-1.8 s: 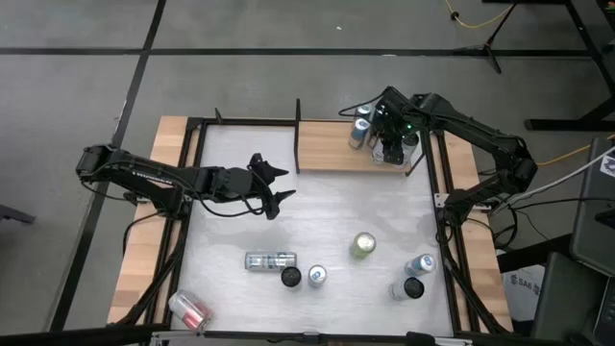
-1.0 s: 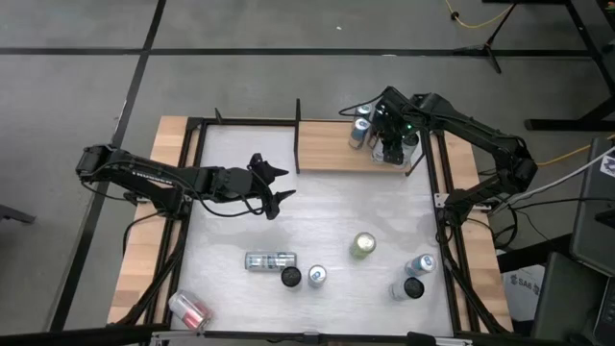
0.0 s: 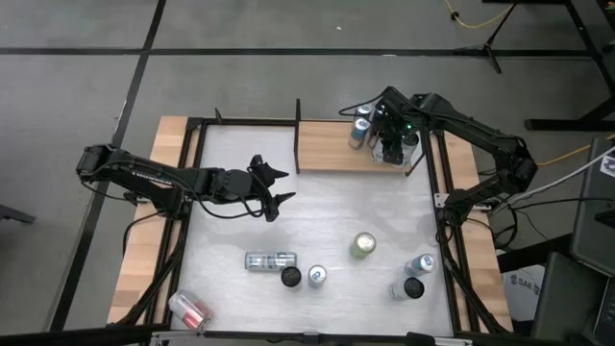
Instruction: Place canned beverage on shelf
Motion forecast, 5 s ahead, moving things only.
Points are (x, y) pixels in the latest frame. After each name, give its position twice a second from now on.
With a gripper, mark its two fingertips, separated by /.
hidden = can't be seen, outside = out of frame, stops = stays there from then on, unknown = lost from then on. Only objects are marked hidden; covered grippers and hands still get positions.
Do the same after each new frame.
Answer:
robot's right gripper: (383, 152)/(386, 135) (383, 152)/(386, 136) (383, 155)/(386, 138) (383, 154)/(385, 138) (383, 154)/(386, 136) (383, 155)/(386, 132) (391, 148)/(397, 125) (393, 182)/(394, 156) (389, 229)/(386, 201) (390, 271)/(389, 242) (413, 302)/(414, 270)

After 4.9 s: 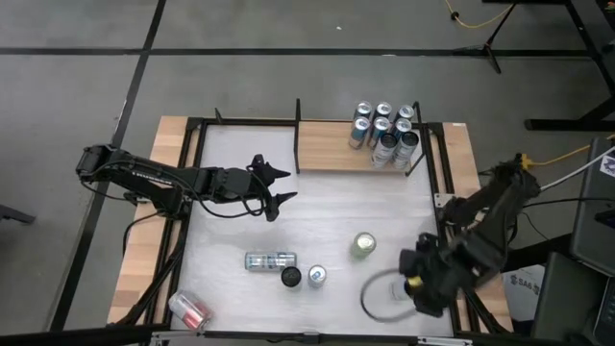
silver can with black lid: (406, 289) (406, 289) hidden hidden hidden hidden (379, 249) (357, 180) (362, 161) (365, 151) (365, 152)
robot's left gripper: (292, 175)/(297, 192) (292, 175)/(297, 192) (292, 175)/(297, 192) (292, 175)/(297, 192) (292, 175)/(297, 192) (294, 162)/(299, 181) (283, 158)/(287, 178) stops
robot's right gripper: (411, 297)/(413, 265) (413, 302)/(414, 270) (410, 302)/(412, 271) (408, 301)/(410, 273) (403, 296)/(403, 278) (389, 282)/(388, 264) (382, 261)/(379, 240) (362, 185)/(361, 167) (360, 156)/(362, 140) (362, 152)/(365, 138) (365, 158)/(366, 143)

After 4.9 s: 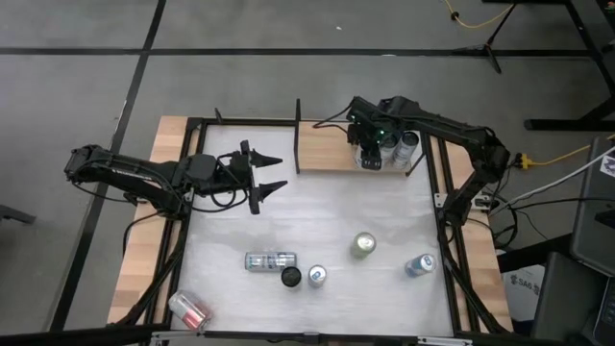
robot's left gripper: (283, 161)/(288, 181) (283, 161)/(288, 181) (283, 161)/(288, 181) (283, 161)/(288, 181) (283, 161)/(288, 181) (283, 161)/(288, 181) (283, 161)/(288, 181) (283, 161)/(288, 181) (283, 189)/(283, 207) (251, 229)/(253, 246) (253, 234)/(256, 252)
robot's right gripper: (365, 158)/(366, 143) (362, 156)/(364, 141) (362, 157)/(364, 140) (363, 155)/(365, 138) (363, 155)/(365, 138) (363, 155)/(365, 138) (362, 157)/(365, 134) (367, 150)/(371, 126) (361, 144)/(366, 119) (337, 183)/(334, 154) (332, 223)/(324, 194)

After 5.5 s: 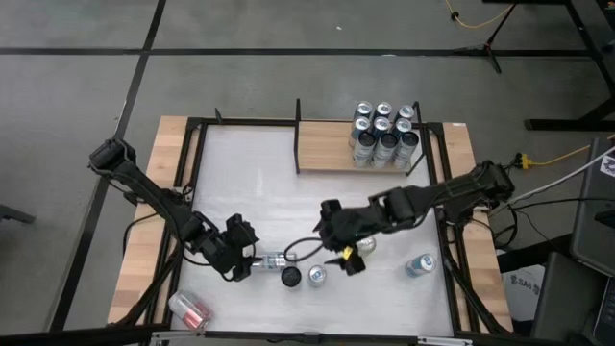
slim blue and silver can: (317, 276) (317, 276) (317, 276) (317, 276) (317, 276) (318, 275) (319, 275) (323, 232) (327, 187) (331, 154) (335, 121)
robot's left gripper: (260, 241)/(263, 258) (262, 242)/(265, 260) (262, 243)/(265, 260) (262, 243)/(265, 260) (262, 243)/(265, 260) (262, 243)/(265, 260) (262, 242)/(266, 259) (265, 234)/(269, 251) (268, 226)/(274, 243) (273, 213)/(281, 228) (274, 202)/(284, 216)
robot's right gripper: (325, 261)/(315, 232) (315, 275)/(316, 244) (308, 283)/(316, 254) (306, 280)/(315, 253) (306, 281)/(316, 254) (306, 282)/(315, 257) (310, 280)/(314, 265) (317, 248)/(319, 231) (325, 181)/(324, 164) (336, 134)/(337, 119) (333, 119)/(334, 106)

